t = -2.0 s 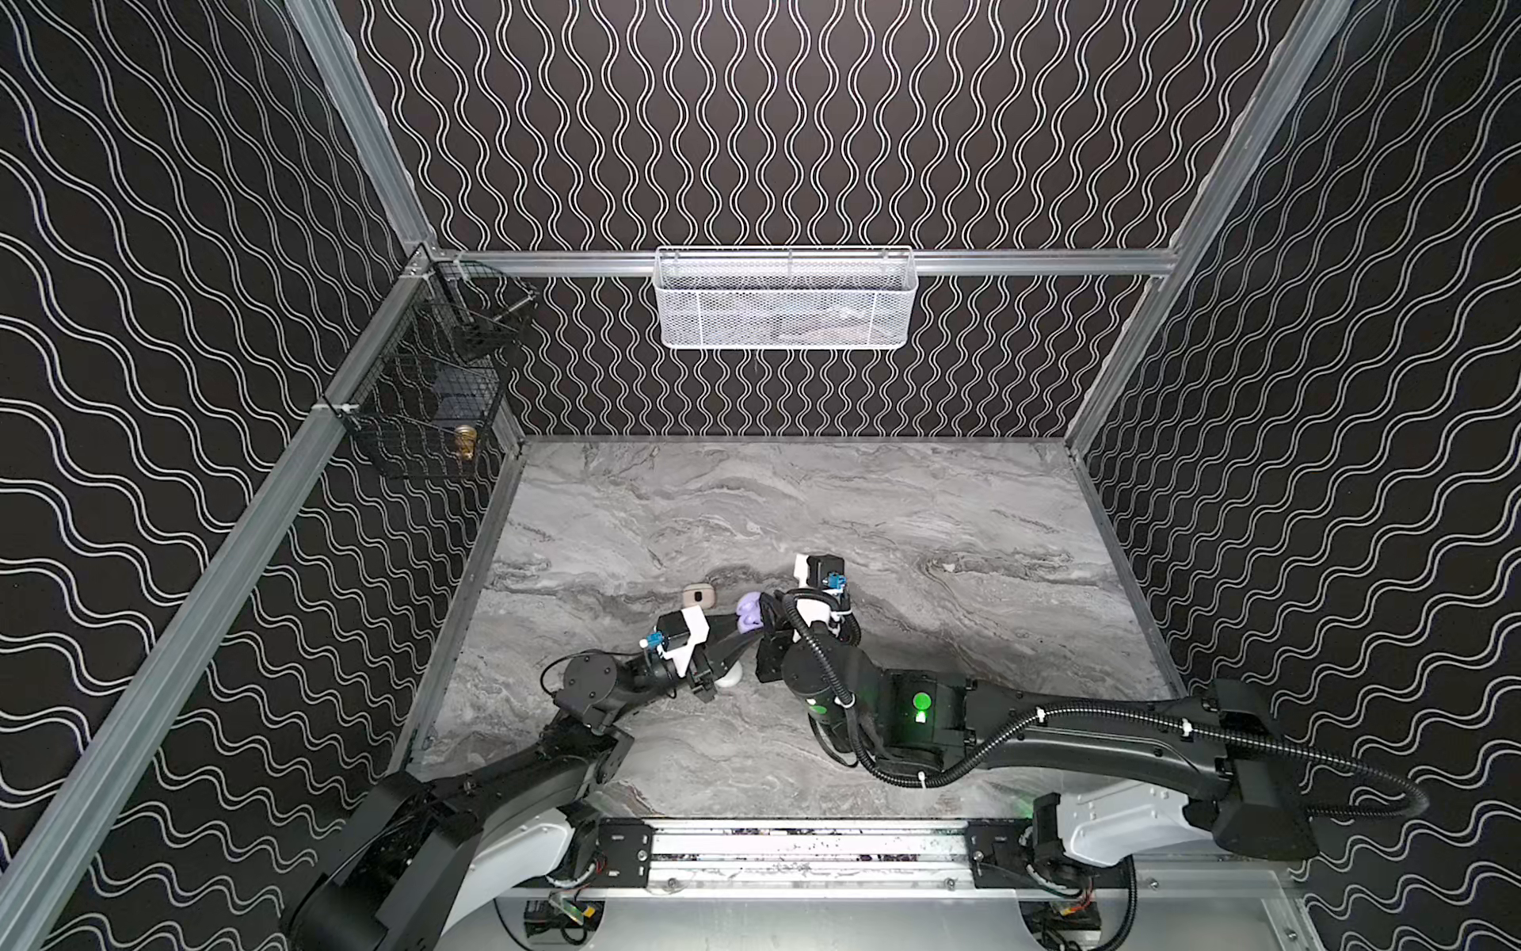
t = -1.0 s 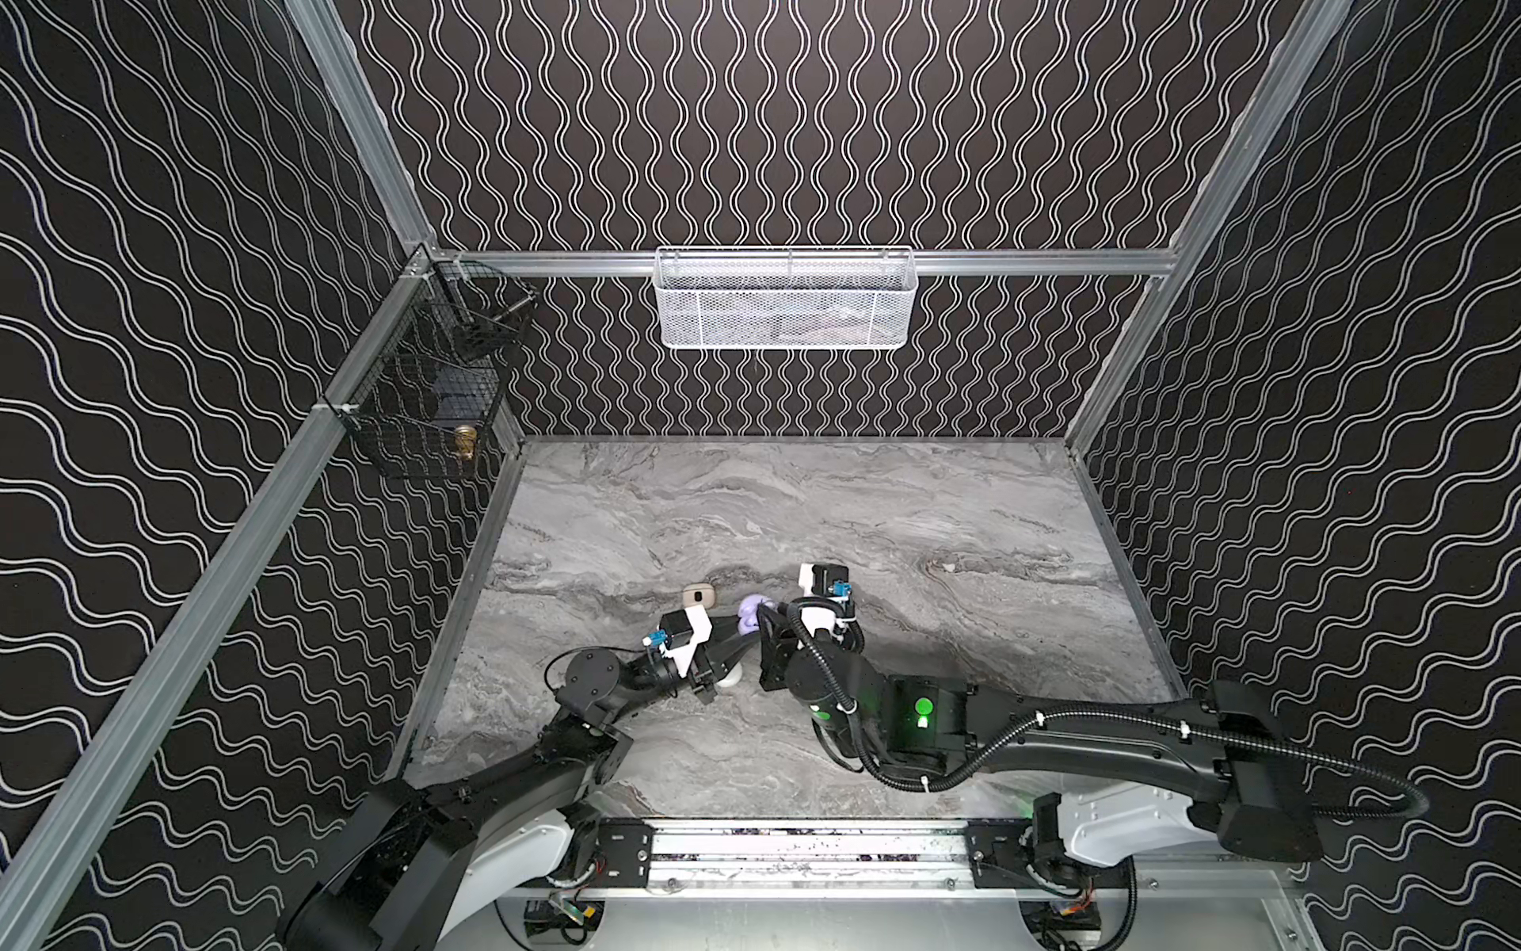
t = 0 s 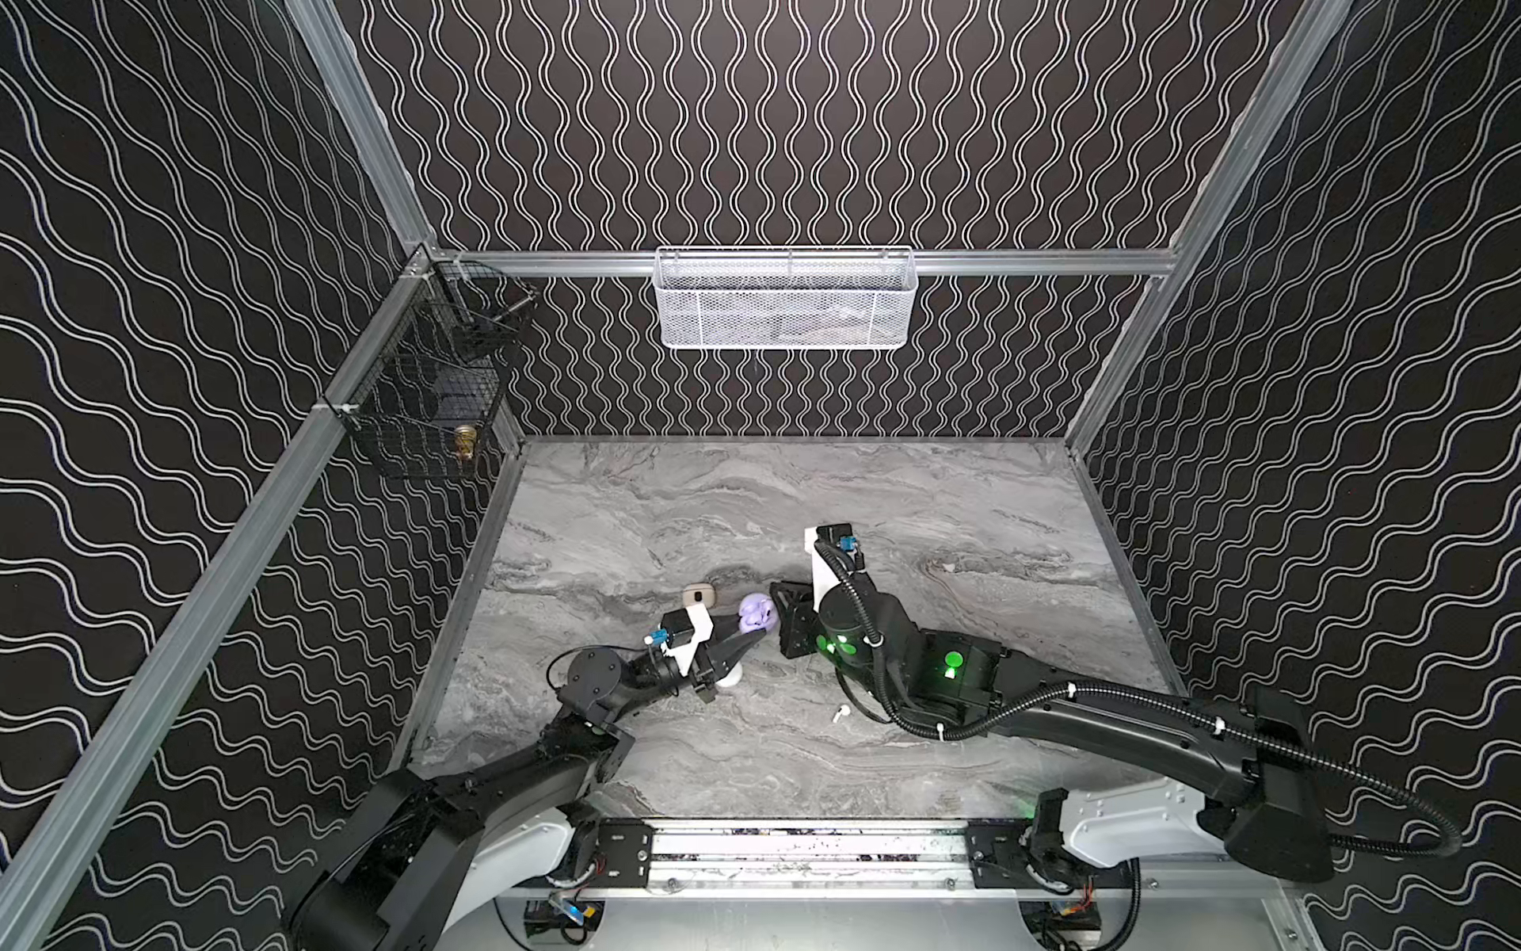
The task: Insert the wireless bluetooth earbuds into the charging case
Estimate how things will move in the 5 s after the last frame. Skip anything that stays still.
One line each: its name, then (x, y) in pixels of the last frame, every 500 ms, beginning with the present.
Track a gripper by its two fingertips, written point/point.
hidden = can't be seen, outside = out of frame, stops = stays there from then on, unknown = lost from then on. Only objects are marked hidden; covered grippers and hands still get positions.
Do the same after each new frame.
robot's right gripper: (771, 587)/(779, 585) (775, 592)/(783, 590) (837, 590)/(857, 591) (831, 624)/(858, 629) (828, 616)/(854, 622) (829, 612)/(856, 617) (830, 610)/(853, 614) (834, 614)/(853, 614) stops

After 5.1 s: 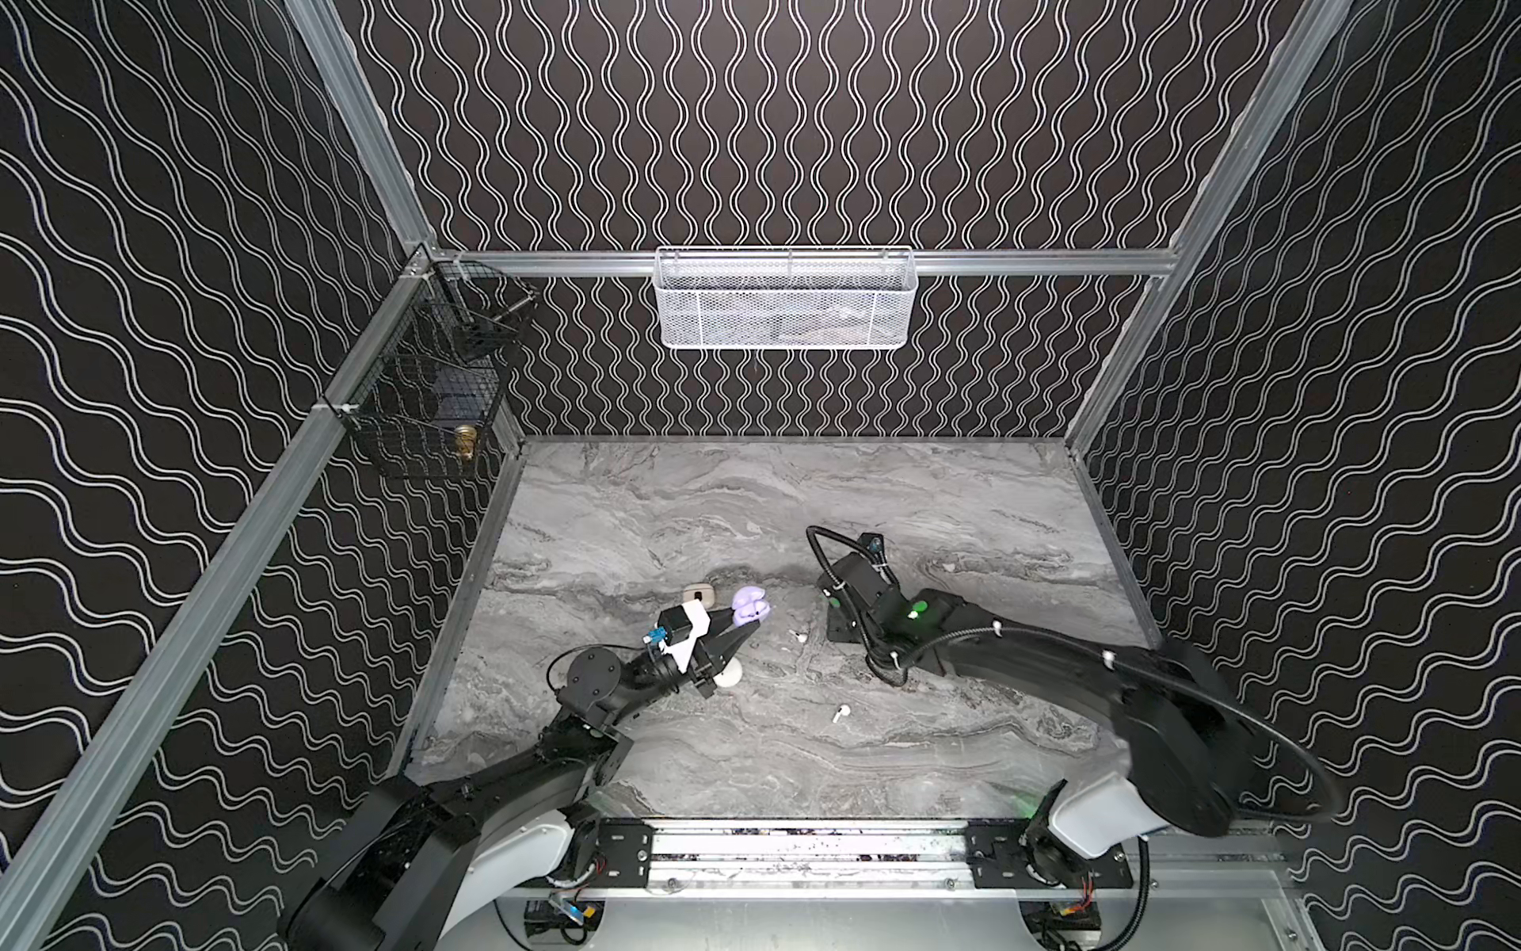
robot's right gripper: (843, 605)/(851, 605) (796, 597)/(805, 595) (745, 593)/(754, 591) (735, 603)/(744, 601) (740, 599)/(749, 597) (738, 594)/(747, 592) (741, 601)/(750, 598) (743, 607)/(751, 605) (737, 618)/(766, 609) (791, 561)/(816, 557) (763, 561)/(782, 556)

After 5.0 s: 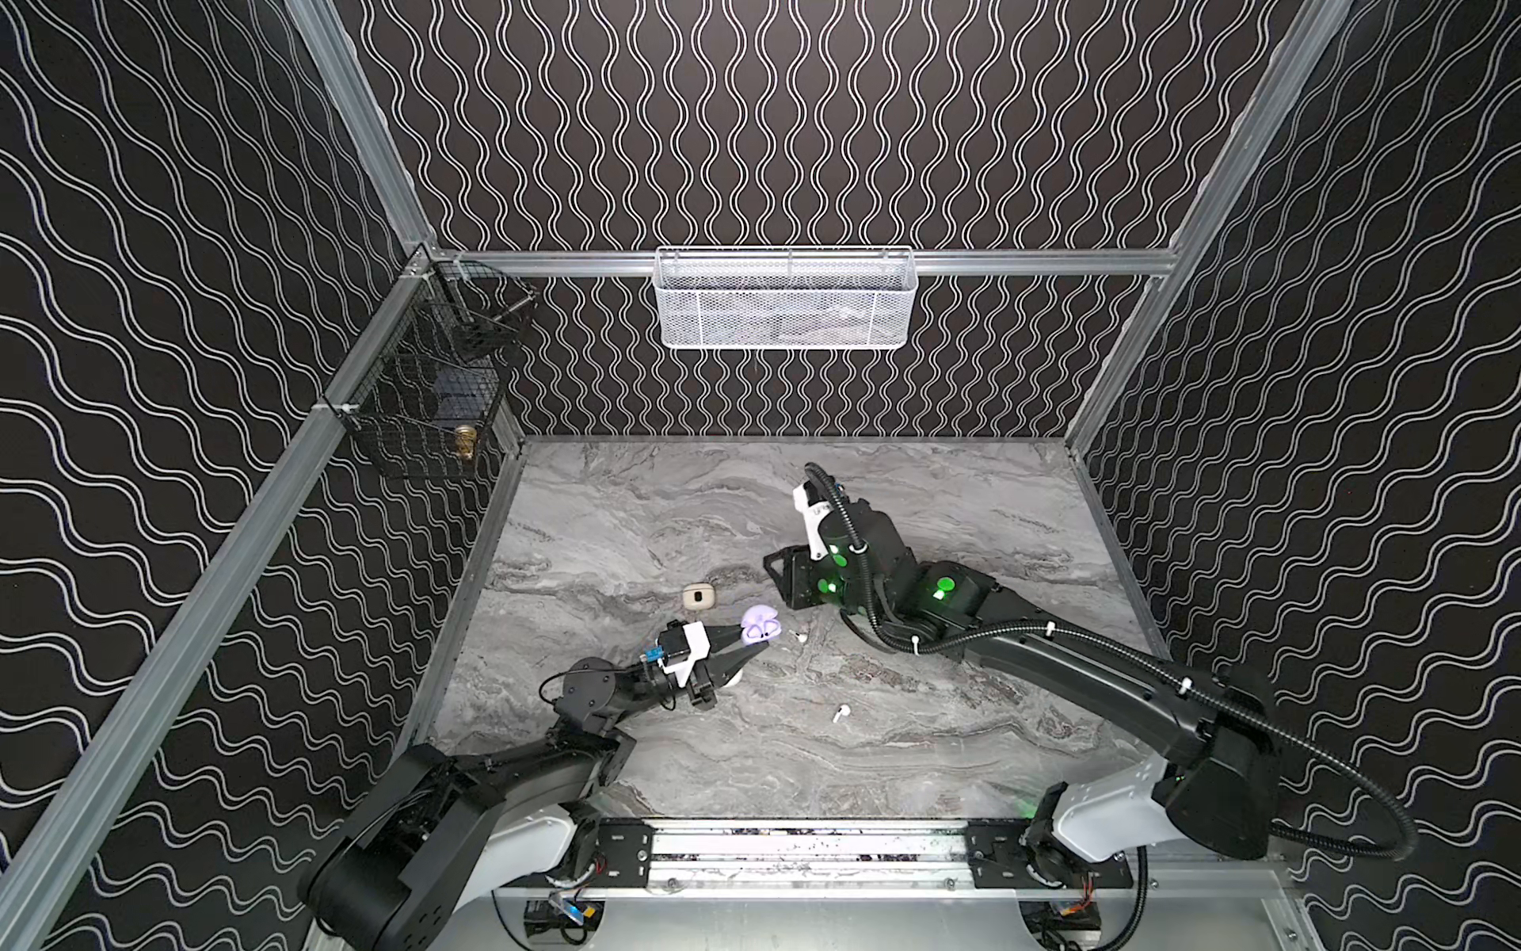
purple charging case: (760, 623) (759, 628) (740, 589) (688, 567) (664, 589) (663, 604) stops
robot's left gripper: (760, 628)/(765, 640) (761, 626)/(766, 638) (744, 584)/(751, 593) (678, 566)/(687, 567) (659, 590)/(667, 588) (664, 604)/(671, 600) (651, 606)/(679, 590) (604, 598)/(651, 578) (590, 599)/(638, 577) stops
robot's right gripper: (763, 561)/(782, 556) (751, 590)/(764, 584) (799, 576)/(818, 571) (738, 628)/(766, 605) (751, 593)/(766, 585) (752, 591)/(768, 580) (760, 613)/(795, 596) (707, 661)/(753, 636) (715, 682)/(753, 660) (710, 677)/(743, 661) (751, 675)/(777, 666)

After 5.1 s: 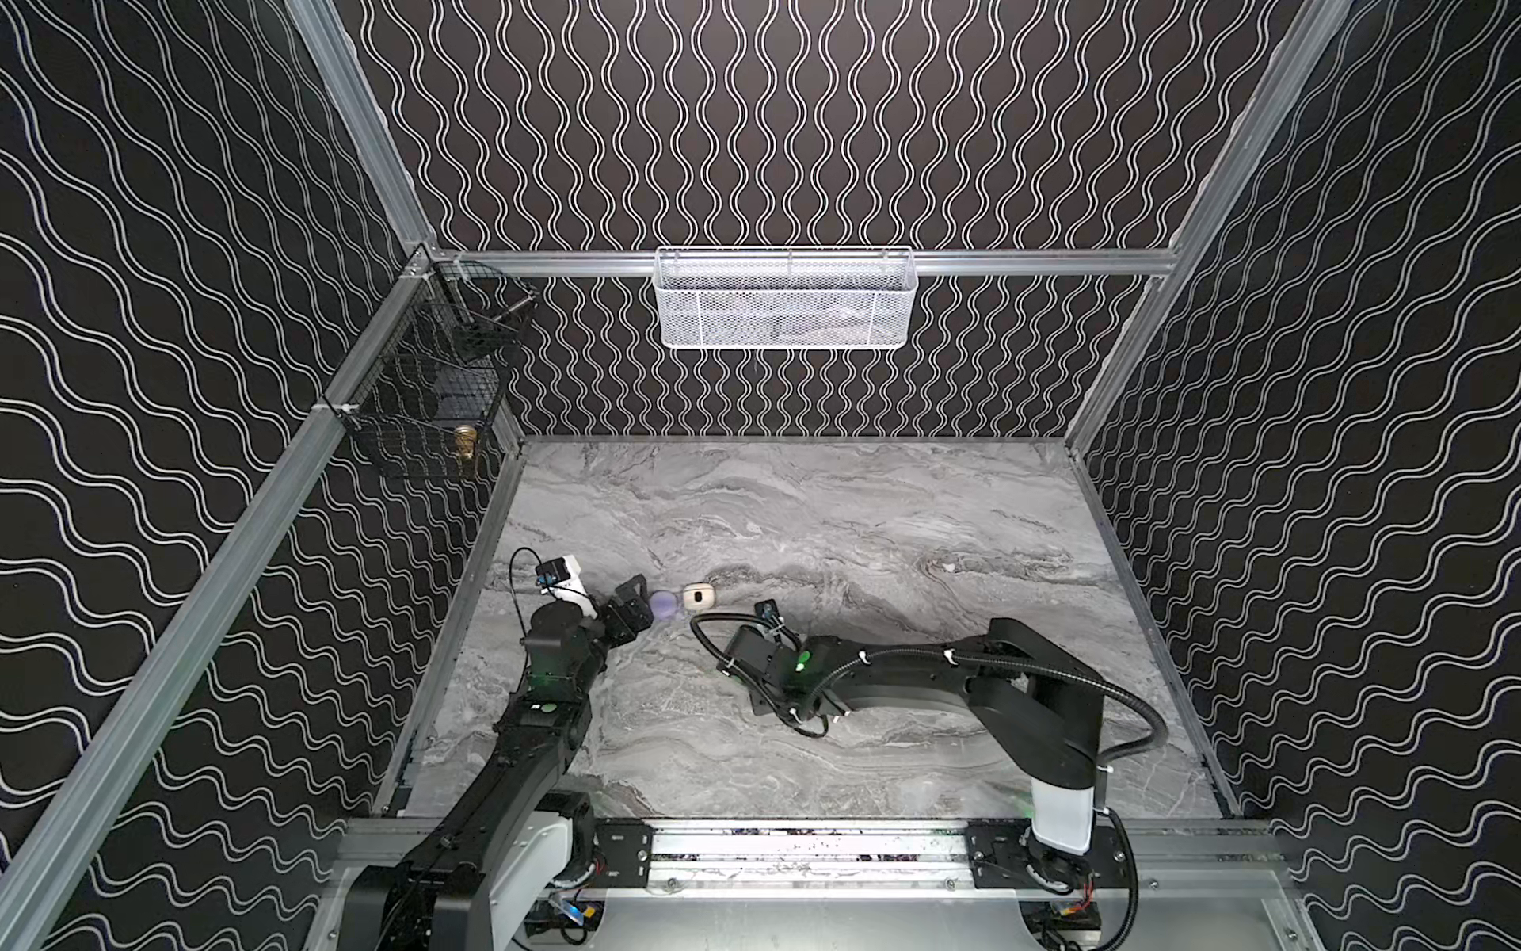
robot's left gripper: (595, 597)/(641, 578) (609, 588)/(652, 574) (609, 585)/(652, 572) (611, 585)/(653, 573) (613, 586)/(654, 573) (614, 585)/(654, 574) (615, 585)/(655, 574) (617, 571)/(655, 560) (648, 541)/(682, 560) (676, 605)/(698, 635) (679, 609)/(695, 631)
robot's right gripper: (761, 680)/(787, 671) (756, 696)/(802, 682) (744, 707)/(784, 693) (751, 701)/(794, 671) (756, 701)/(792, 671) (755, 694)/(783, 671) (755, 688)/(776, 672) (753, 669)/(776, 652) (748, 615)/(768, 585) (739, 624)/(756, 587) (716, 635)/(731, 598)

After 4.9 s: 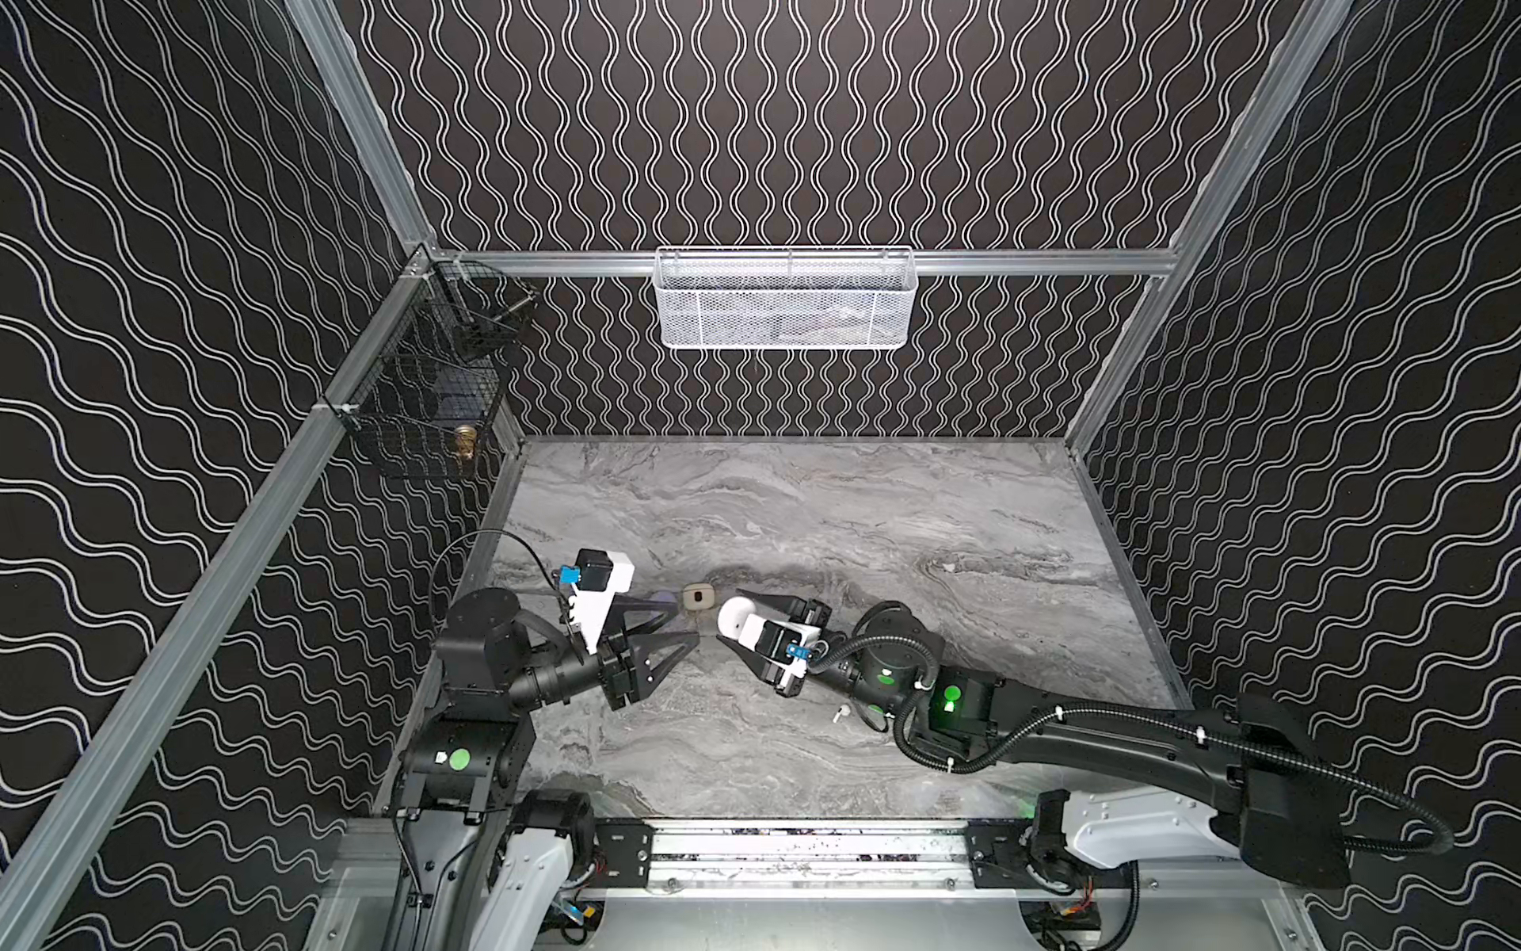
white round charging case: (737, 616) (715, 623) (696, 618) (692, 618) (691, 618) (690, 607) (693, 545) (799, 596) (811, 641) stops
robot's left gripper: (677, 610)/(695, 635) (682, 611)/(695, 630) (684, 610)/(697, 630) (683, 609)/(695, 626) (685, 613)/(695, 628) (686, 617)/(689, 622) (679, 558)/(684, 563) (796, 601)/(800, 610) (806, 640)/(810, 650) stops
robot's right gripper: (722, 632)/(737, 595) (700, 638)/(714, 601) (681, 630)/(693, 594) (679, 628)/(691, 593) (679, 628)/(691, 593) (675, 630)/(687, 594) (759, 672)/(790, 603) (854, 598)/(881, 567) (828, 639)/(844, 606) (821, 640)/(835, 614) (821, 610)/(838, 587)

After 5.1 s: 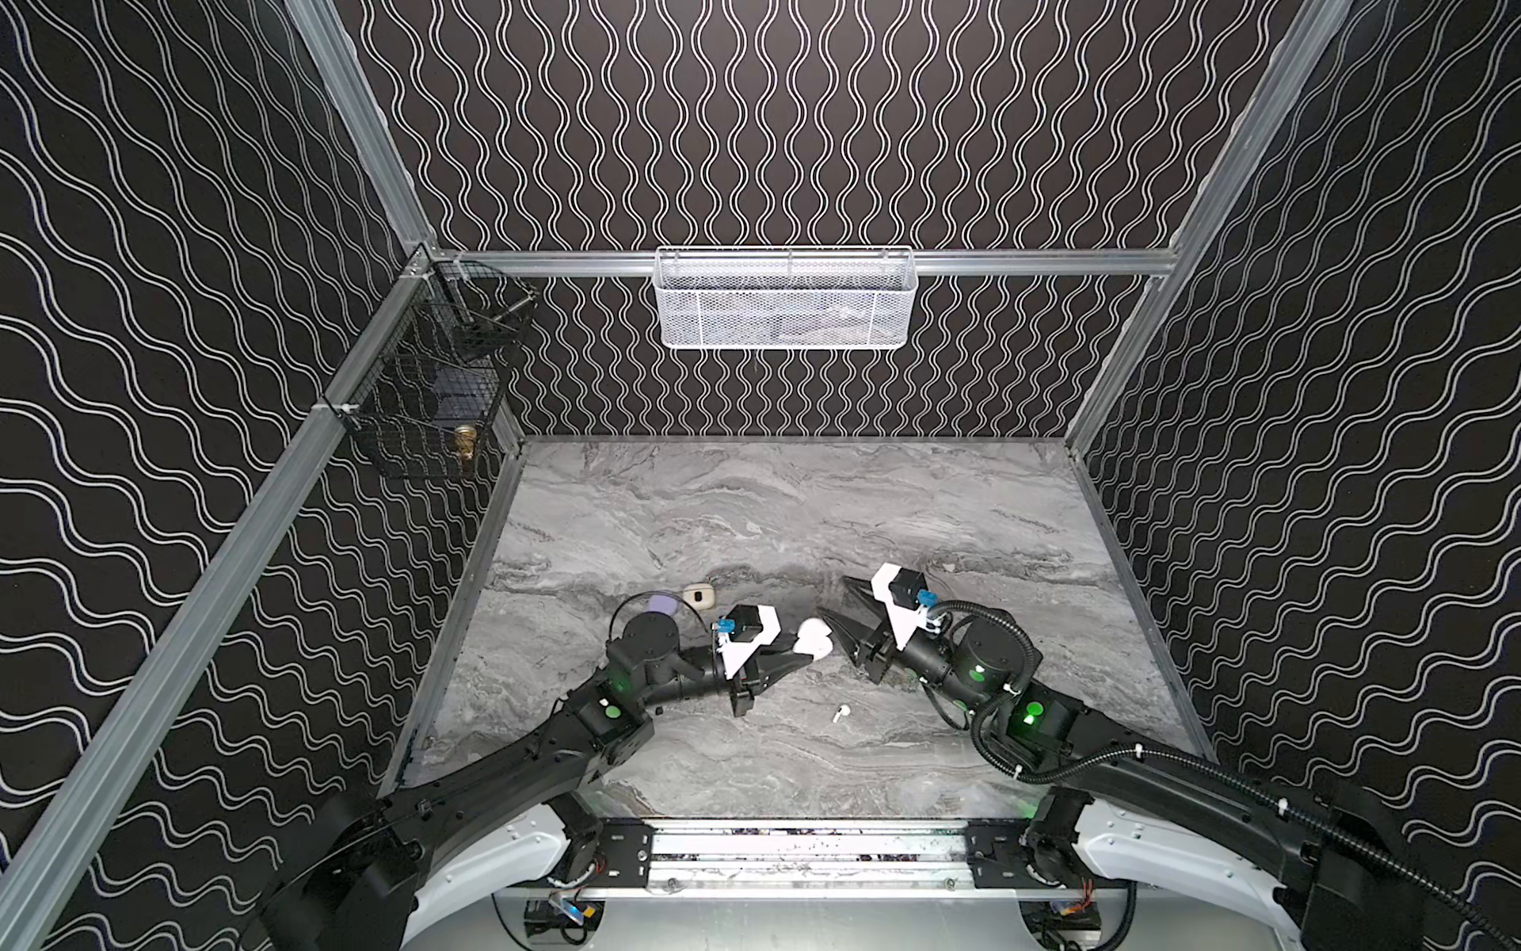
white round charging case: (813, 640) (763, 597) (737, 578) (737, 580) (737, 580) (737, 580) (730, 578) (718, 575) (701, 575) stops
robot's left gripper: (807, 645)/(810, 655) (760, 604)/(765, 610) (733, 586)/(739, 592) (732, 588)/(739, 594) (733, 588)/(739, 594) (733, 588)/(739, 594) (733, 588)/(739, 594) (715, 583)/(722, 587) (700, 582)/(707, 586) stops
robot's right gripper: (820, 607)/(842, 579) (864, 560)/(890, 556) (814, 627)/(818, 627) (796, 659)/(796, 658) (801, 641)/(801, 641) (804, 631)/(804, 631) (805, 610)/(825, 609) (788, 621)/(812, 616) (789, 625)/(805, 621) stops

